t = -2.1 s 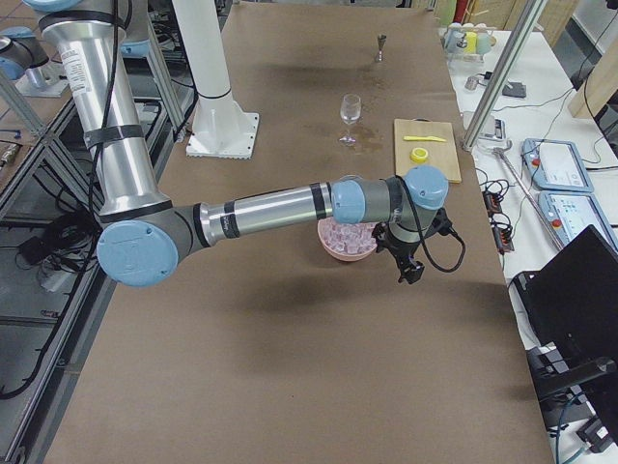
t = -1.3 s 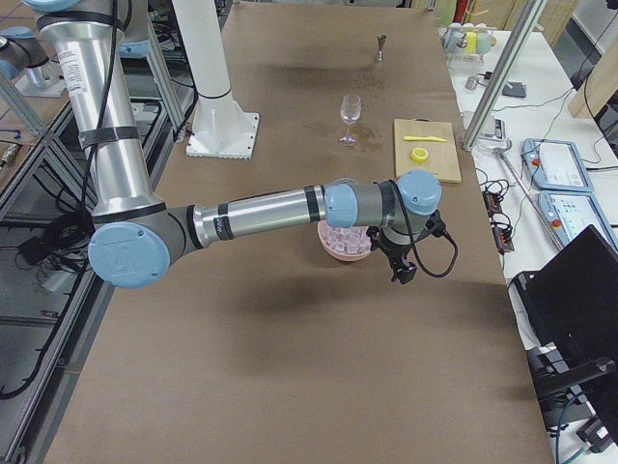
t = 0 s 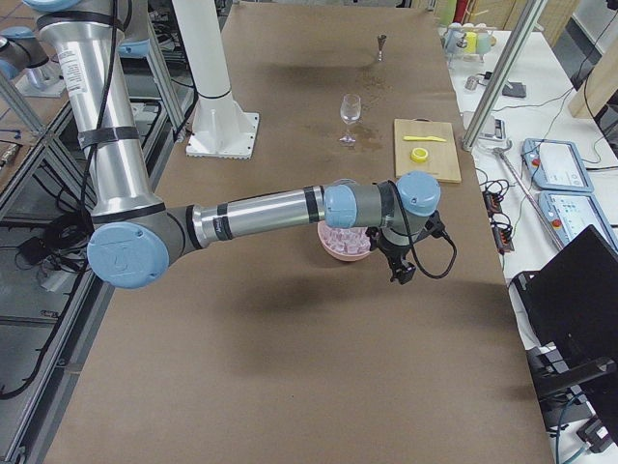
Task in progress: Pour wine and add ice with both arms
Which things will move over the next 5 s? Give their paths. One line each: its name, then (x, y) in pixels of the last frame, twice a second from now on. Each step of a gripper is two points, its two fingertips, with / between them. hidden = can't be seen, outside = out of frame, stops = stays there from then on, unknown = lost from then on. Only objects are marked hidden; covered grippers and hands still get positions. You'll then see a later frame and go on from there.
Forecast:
robot's left gripper: (356, 1)/(352, 8) (358, 8)/(353, 14) (361, 21)/(357, 27) (361, 27)/(356, 32) (376, 23)/(370, 30) (375, 28)/(371, 34) (378, 34)/(375, 41) (377, 37)/(374, 45) (374, 43)/(371, 52) stops
robot's right gripper: (374, 251)/(393, 279) (373, 252)/(393, 280) (371, 255)/(390, 284) (368, 257)/(387, 285) (363, 258)/(381, 287) stops

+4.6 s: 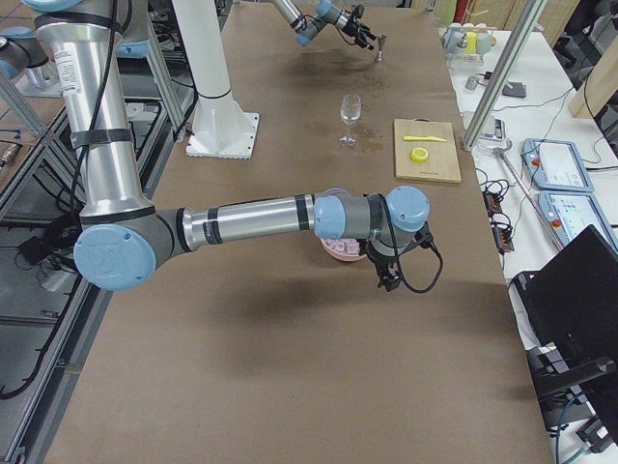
steel jigger: (380, 48) (380, 48) (380, 48) (380, 48) (380, 48) (384, 48) (389, 47) (382, 54) (373, 61) (364, 69) (359, 72)
robot's left gripper: (372, 44)/(370, 53) (376, 47)/(374, 56) (378, 50)/(377, 59) (378, 50)/(377, 59) (380, 50)/(380, 58) (382, 53)/(382, 56) (389, 54)/(389, 57) (394, 53)/(394, 55) (386, 65)/(385, 67) (368, 75)/(366, 78) (358, 85)/(356, 89)

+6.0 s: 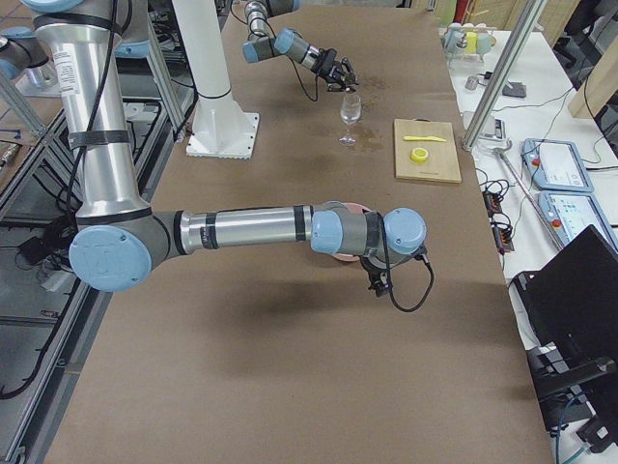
steel jigger: (350, 79) (352, 79) (355, 79) (357, 79) (357, 79) (357, 79) (358, 78) (367, 65) (376, 53) (385, 41) (380, 41)
robot's left gripper: (356, 88)/(354, 94) (357, 88)/(353, 93) (359, 86)/(355, 92) (365, 82)/(361, 87) (365, 82)/(361, 86) (365, 82)/(361, 86) (365, 82)/(362, 87) (371, 72)/(368, 78) (383, 56)/(382, 61) (387, 48)/(386, 51) (379, 50)/(379, 52)
robot's right gripper: (357, 256)/(372, 287) (357, 257)/(371, 287) (357, 257)/(371, 287) (357, 256)/(372, 287) (357, 256)/(372, 287) (357, 257)/(372, 287) (357, 257)/(372, 287) (358, 257)/(373, 287) (359, 255)/(375, 285) (361, 250)/(378, 280) (360, 246)/(377, 275)

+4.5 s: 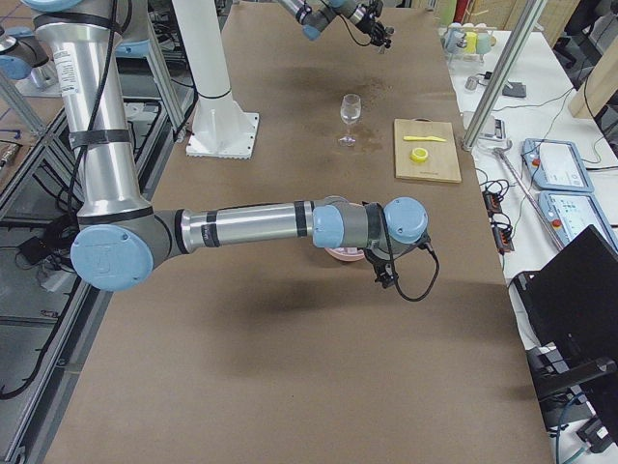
steel jigger: (385, 41) (380, 41) (375, 42) (373, 46) stops
robot's left gripper: (387, 48)/(386, 51) (379, 50)/(379, 52) (376, 50)/(375, 52) (376, 49)/(374, 53) (374, 45)/(371, 53) (367, 36)/(363, 44) (366, 16)/(364, 21) (361, 10)/(359, 14) (356, 9)/(353, 15) stops
robot's right gripper: (361, 250)/(378, 280) (360, 247)/(377, 276) (359, 243)/(376, 272) (359, 243)/(376, 272) (359, 243)/(376, 272) (359, 243)/(376, 272) (359, 238)/(377, 267) (364, 217)/(378, 246) (358, 204)/(373, 233) (340, 197)/(352, 226) (341, 199)/(351, 223)

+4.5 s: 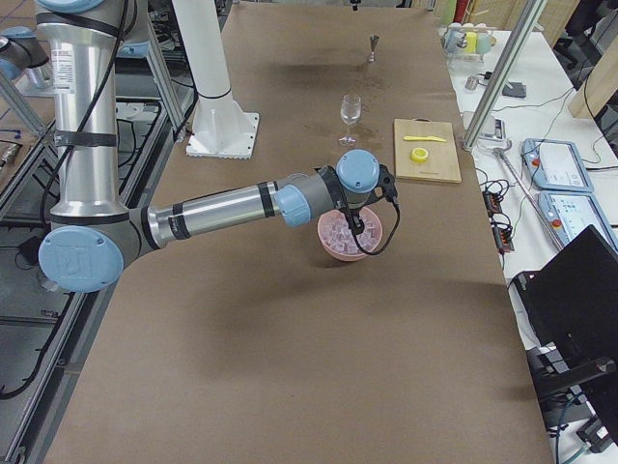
clear ice cube: (351, 237) (351, 237) (351, 237) (351, 237) (351, 237) (356, 223) (366, 195) (368, 150) (368, 100) (362, 96) (357, 99)
robot's right gripper: (340, 198)/(352, 227) (341, 198)/(351, 223) (339, 212)/(349, 234) (343, 217)/(352, 238) (343, 224)/(350, 240) (344, 230)/(347, 235) (358, 191)/(361, 197) (366, 133)/(367, 139) (368, 94)/(368, 99) (367, 88)/(366, 93) (358, 94)/(357, 99)

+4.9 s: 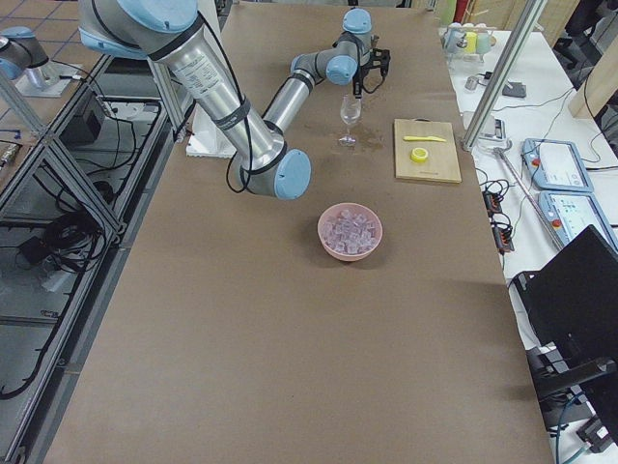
clear ice cube: (357, 99) (354, 100) (351, 102) hidden hidden hidden hidden (351, 118) stops
robot's right gripper: (359, 94)/(359, 99) (354, 94)/(353, 99) (354, 88)/(353, 104) (356, 111)/(356, 132) (363, 162)/(369, 185) (352, 220)/(363, 245) (344, 253)/(357, 280) (346, 255)/(360, 282) stops

